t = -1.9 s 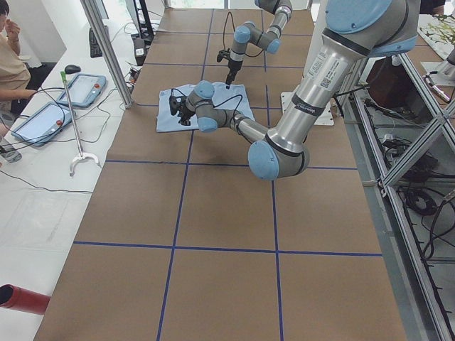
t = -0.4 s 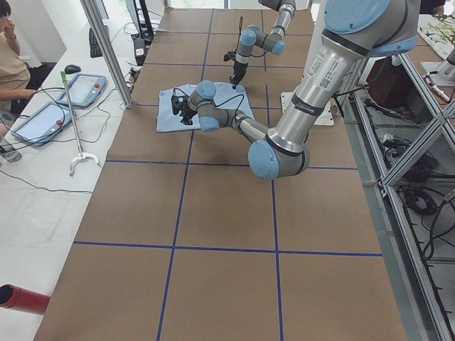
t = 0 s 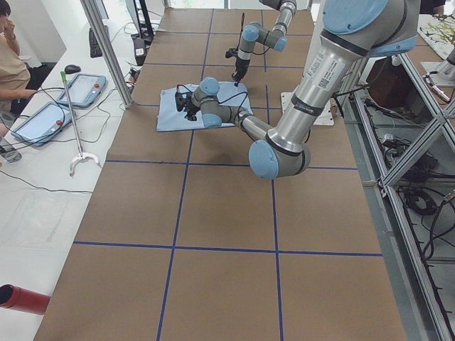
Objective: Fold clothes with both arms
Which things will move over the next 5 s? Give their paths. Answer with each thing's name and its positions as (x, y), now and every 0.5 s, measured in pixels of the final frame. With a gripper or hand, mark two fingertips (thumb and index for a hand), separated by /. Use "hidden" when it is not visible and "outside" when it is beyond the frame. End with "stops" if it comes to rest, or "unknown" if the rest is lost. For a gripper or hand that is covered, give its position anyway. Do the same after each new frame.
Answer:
light blue garment: (205, 107) (209, 105) (214, 103) (215, 102) (215, 102) (217, 102) (220, 101) (223, 101) (221, 101) (216, 103) (212, 105)
person's hand: (6, 26)/(8, 20) (6, 26)/(8, 21) (6, 27)/(8, 21) (6, 28)/(9, 22) (6, 29)/(9, 23) (6, 29)/(9, 24) (6, 29)/(9, 24) (6, 30)/(9, 24) (10, 31)/(14, 27) (18, 33)/(24, 31) (21, 33)/(29, 33)
robot's left gripper: (186, 118)/(185, 112) (216, 107)/(214, 101) (240, 119)/(238, 113) (257, 120)/(253, 115) (264, 124)/(260, 118) (265, 125)/(261, 120) (263, 121)/(263, 121) (270, 99)/(270, 99) (259, 83)/(259, 83) (231, 94)/(231, 94) (193, 110)/(193, 109)
robot's right gripper: (236, 87)/(236, 87) (247, 82)/(247, 82) (249, 82)/(250, 81) (250, 82)/(250, 82) (250, 82)/(250, 82) (250, 82)/(250, 82) (250, 82)/(250, 82) (251, 77)/(252, 77) (243, 66)/(243, 66) (221, 70)/(221, 70) (197, 82)/(198, 82)

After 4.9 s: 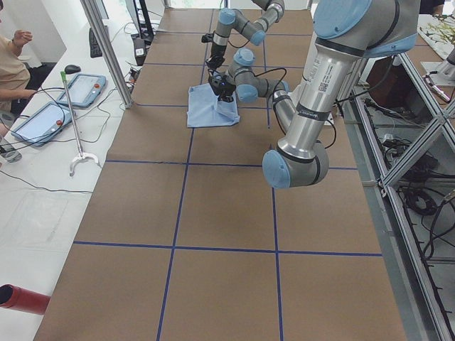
person's hand: (23, 34)/(32, 35) (14, 31)/(18, 28) (4, 27)/(3, 21) (3, 29)/(2, 23) (3, 30)/(2, 24) (3, 31)/(2, 25) (3, 31)/(3, 25) (3, 32)/(3, 26) (4, 33)/(4, 27) stops
robot's left gripper: (205, 105)/(205, 105) (169, 122)/(167, 113) (176, 119)/(174, 103) (173, 138)/(177, 121) (144, 183)/(157, 165) (134, 197)/(149, 176) (179, 212)/(188, 187) (193, 225)/(201, 200) (193, 238)/(202, 214) (206, 246)/(212, 222) (208, 248)/(213, 224)
robot's right gripper: (204, 80)/(204, 80) (180, 80)/(184, 79) (178, 73)/(187, 69) (186, 50)/(191, 45) (195, 13)/(197, 7) outside (221, 5)/outside (224, 11)/(223, 5) stops

